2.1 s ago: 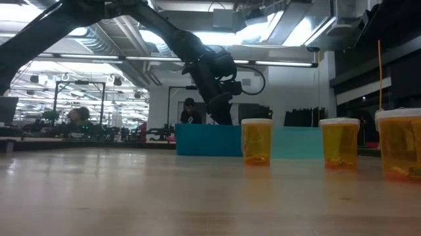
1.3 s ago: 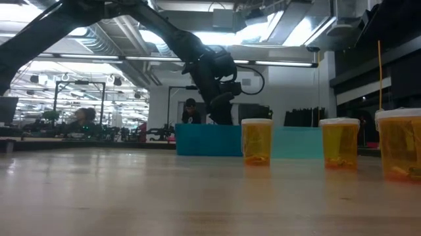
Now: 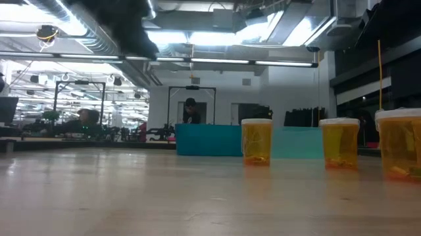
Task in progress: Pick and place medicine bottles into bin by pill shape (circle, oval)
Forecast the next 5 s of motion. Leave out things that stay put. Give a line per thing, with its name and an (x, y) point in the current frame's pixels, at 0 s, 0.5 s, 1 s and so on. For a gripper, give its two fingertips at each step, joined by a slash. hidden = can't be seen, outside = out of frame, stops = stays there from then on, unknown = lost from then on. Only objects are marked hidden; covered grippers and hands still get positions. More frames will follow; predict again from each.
amber pill bottle with white cap: hidden hidden hidden hidden hidden hidden hidden hidden (403, 99) (330, 56) (297, 87)
robot's left gripper: (156, 60)/(158, 53) (135, 86)/(137, 79) (132, 93)/(134, 87) stops
robot's right gripper: (376, 31)/(367, 45) (376, 31)/(367, 45) outside/(346, 17) outside outside outside outside outside outside/(418, 87) (325, 45)/(334, 47) (294, 77)/(302, 79)

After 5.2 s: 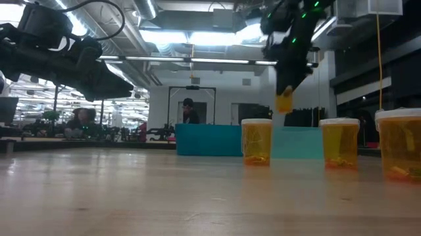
amber pill bottle with white cap: (284, 100) (268, 129) hidden hidden hidden hidden hidden hidden hidden hidden hidden
robot's right gripper: (282, 94)/(290, 97) (265, 125)/(274, 126) (266, 133)/(278, 134) (280, 91)/(293, 95) (328, 42)/(339, 53) (359, 74)/(369, 93) (393, 27)/(384, 68) outside outside outside outside/(420, 119)

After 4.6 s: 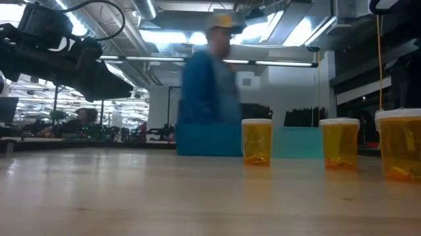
amber pill bottle with white cap: (403, 145) (403, 145) (403, 145) (403, 145) (401, 145) (396, 120) (374, 66) (317, 46) (300, 86) (292, 116) (292, 131)
robot's right gripper: outside/(417, 118) outside outside/(420, 138) outside/(383, 147) outside/(382, 137) outside/(392, 136) (383, 29)/(357, 47) (319, 39)/(318, 38) (300, 73)/(303, 76) (292, 114)/(298, 116) (286, 128)/(293, 129)

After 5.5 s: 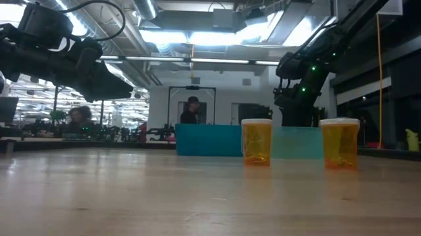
amber pill bottle with white cap: (340, 144) (340, 144) (340, 144) (340, 144) (340, 144) (340, 144) (339, 144) (326, 122) (309, 96) (304, 114) (299, 133)
robot's right gripper: (285, 136)/(294, 138) (278, 102)/(287, 105) (312, 62)/(319, 75) (369, 105)/(368, 122) (352, 82)/(341, 93) (387, 137)/(366, 137) (348, 133)/(330, 135) (338, 131)/(329, 135) (302, 70)/(308, 74) (291, 107)/(301, 108) (293, 126)/(302, 126)

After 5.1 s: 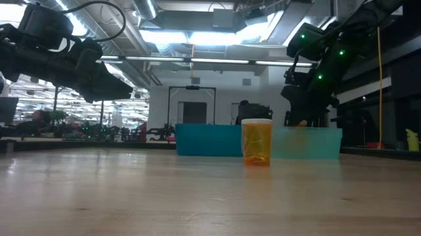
amber pill bottle with white cap: (257, 142) (257, 142) (257, 142) (257, 142) (257, 142) (270, 100) (279, 87) (276, 126) (276, 143) stops
robot's right gripper: (292, 128)/(304, 128) (271, 103)/(286, 109) (272, 64)/(271, 75) (287, 149)/(283, 145) (246, 138)/(249, 138) (255, 103)/(259, 109) (273, 76)/(282, 78) (262, 122)/(271, 122) (262, 127)/(277, 126) (268, 68)/(278, 79) (305, 48)/(299, 72)

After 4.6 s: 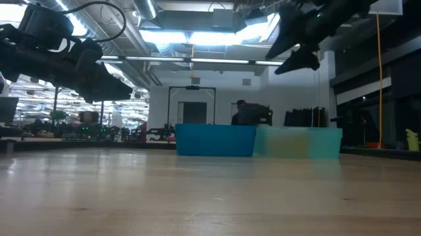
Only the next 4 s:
robot's right gripper: (269, 59)/(279, 73) (316, 38)/(304, 65) (330, 39)/(313, 62) (330, 43)/(313, 63) stops

